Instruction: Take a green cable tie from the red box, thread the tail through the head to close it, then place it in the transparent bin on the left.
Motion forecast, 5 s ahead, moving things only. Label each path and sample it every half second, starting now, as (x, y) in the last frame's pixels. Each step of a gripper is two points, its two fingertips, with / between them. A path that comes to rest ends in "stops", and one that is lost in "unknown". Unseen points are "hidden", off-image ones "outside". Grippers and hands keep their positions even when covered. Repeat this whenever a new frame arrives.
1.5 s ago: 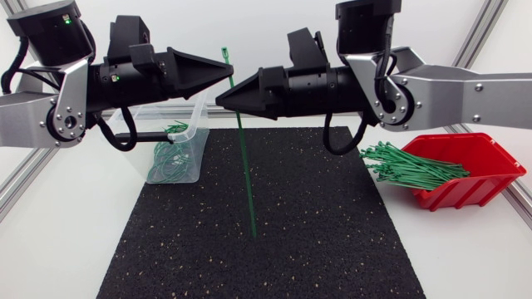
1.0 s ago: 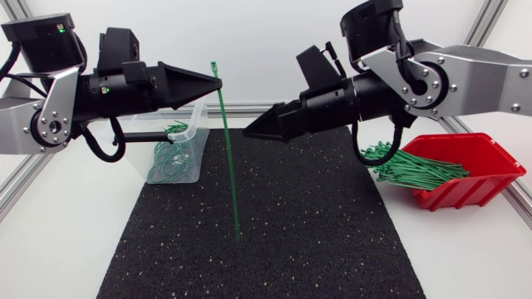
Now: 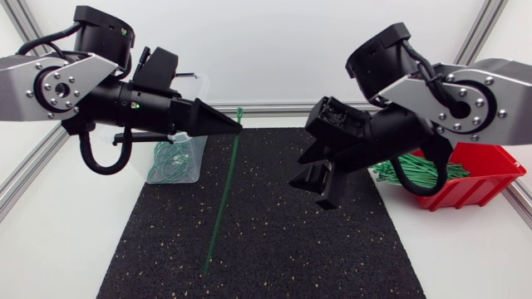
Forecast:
green cable tie: (226, 189) (228, 189) (231, 189) (230, 185) (229, 180) (229, 174) (234, 167) (235, 171) stops
robot's left gripper: (242, 132)/(242, 132) (246, 124)/(246, 124) (252, 126)/(252, 126) (262, 117)/(262, 117) (256, 113)/(256, 113) (260, 103)/(260, 103) (260, 97)/(260, 97) (263, 102)/(263, 102) (263, 105)/(263, 105) stops
robot's right gripper: (287, 189)/(297, 165) (291, 223)/(297, 192) (274, 212)/(278, 184) (259, 217)/(255, 188) (237, 220)/(228, 194) (232, 222)/(221, 197) (237, 217)/(227, 191) (230, 222)/(219, 199) (219, 229)/(209, 210) (211, 233)/(205, 223) (208, 227)/(206, 225)

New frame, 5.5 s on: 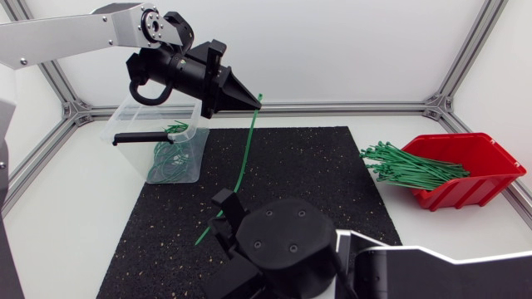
green cable tie: (239, 174) (239, 169) (239, 174) (235, 183) (229, 188) (229, 186) (231, 183) (232, 184) (234, 185) (238, 186) (243, 186)
robot's left gripper: (261, 109)/(261, 109) (251, 112)/(251, 112) (244, 123)/(244, 123) (231, 131)/(231, 131) (220, 143)/(220, 143) (223, 150)/(223, 150) (227, 156)/(227, 156) (229, 159)/(229, 159) (228, 162)/(228, 162) (235, 166)/(235, 166) (241, 168)/(241, 168)
robot's right gripper: (210, 221)/(210, 221) (221, 208)/(221, 208) (233, 228)/(233, 228) (233, 233)/(233, 233) (217, 232)/(217, 232) (217, 197)/(217, 197) (217, 181)/(217, 181) (225, 181)/(225, 181) (223, 177)/(223, 177) (222, 175)/(222, 175) (228, 163)/(228, 163)

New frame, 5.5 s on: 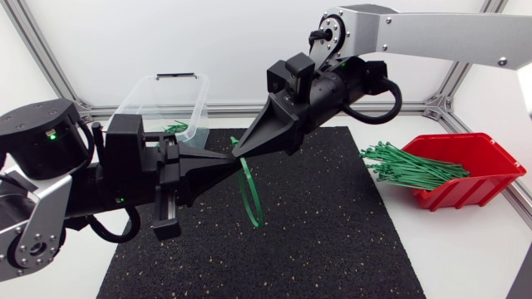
green cable tie: (249, 185) (251, 184) (249, 187) (249, 187) (248, 185) (246, 179) (246, 181) (244, 187) (218, 153) (177, 106) (155, 97)
robot's left gripper: (245, 166)/(245, 166) (246, 167)/(246, 167) (246, 168)/(246, 168) (246, 167)/(246, 167) (244, 168)/(244, 168) (245, 169)/(245, 169) (244, 172)/(244, 172) (245, 180)/(245, 180) (217, 139)/(217, 139) (157, 79)/(157, 79) (140, 75)/(143, 76)
robot's right gripper: (232, 156)/(232, 156) (238, 145)/(240, 152) (243, 127)/(245, 135) (228, 140)/(230, 145) (226, 146)/(226, 146) (218, 140)/(218, 140) (217, 148)/(217, 148) (215, 144)/(217, 147) (254, 127)/(266, 135) (299, 126)/(321, 118) (338, 105)/(367, 89)

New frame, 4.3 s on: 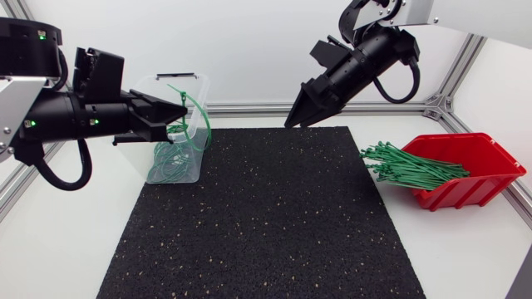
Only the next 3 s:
green cable tie: (194, 119) (152, 86) (159, 114) (165, 142) (169, 159) stops
robot's left gripper: (185, 109)/(185, 109) (143, 79)/(143, 79) (124, 63)/(155, 74) (90, 39)/(136, 56) (57, 60)/(111, 77) (47, 91)/(103, 104) (45, 123)/(100, 131)
robot's right gripper: (283, 128)/(300, 127) (327, 107)/(353, 93) (358, 107)/(387, 87) (408, 86)/(445, 69) (434, 96)/(482, 83) (445, 107)/(501, 98) (440, 135)/(498, 128)

